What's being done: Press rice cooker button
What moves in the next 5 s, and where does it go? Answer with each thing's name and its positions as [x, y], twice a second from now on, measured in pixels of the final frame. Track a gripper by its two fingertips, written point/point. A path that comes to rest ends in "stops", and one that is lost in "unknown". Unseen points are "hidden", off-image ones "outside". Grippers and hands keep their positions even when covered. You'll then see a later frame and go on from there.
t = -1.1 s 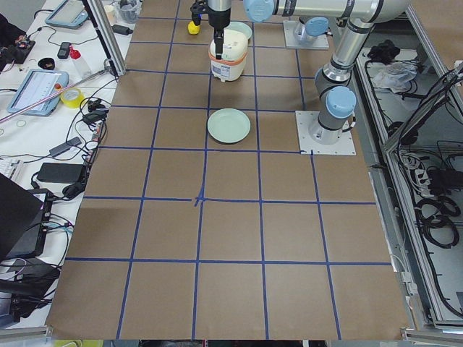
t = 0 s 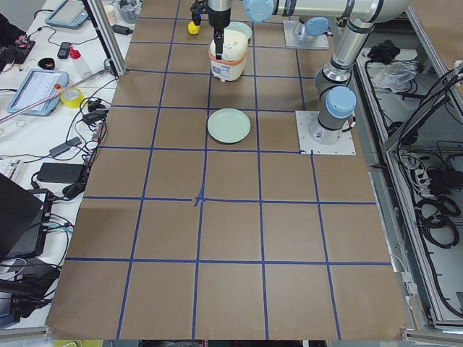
right gripper: [219, 14]/[219, 14] [220, 15]/[220, 14] [222, 16]/[222, 15] [226, 18]/[226, 17] [230, 21]/[230, 21] [231, 26]/[231, 25] [232, 31]/[232, 30] [232, 32]/[232, 31] [231, 27]/[231, 27] [230, 23]/[230, 23] [227, 20]/[227, 19]

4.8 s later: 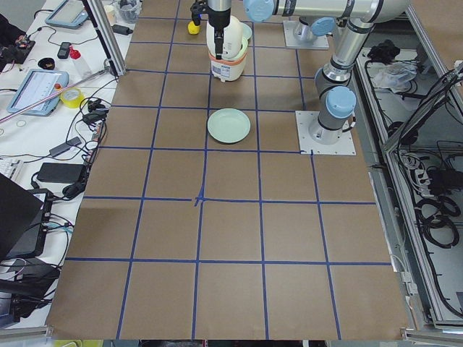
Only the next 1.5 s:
right gripper: [229, 21]/[229, 20] [224, 18]/[224, 17] [218, 14]/[218, 14] [218, 14]/[218, 13]

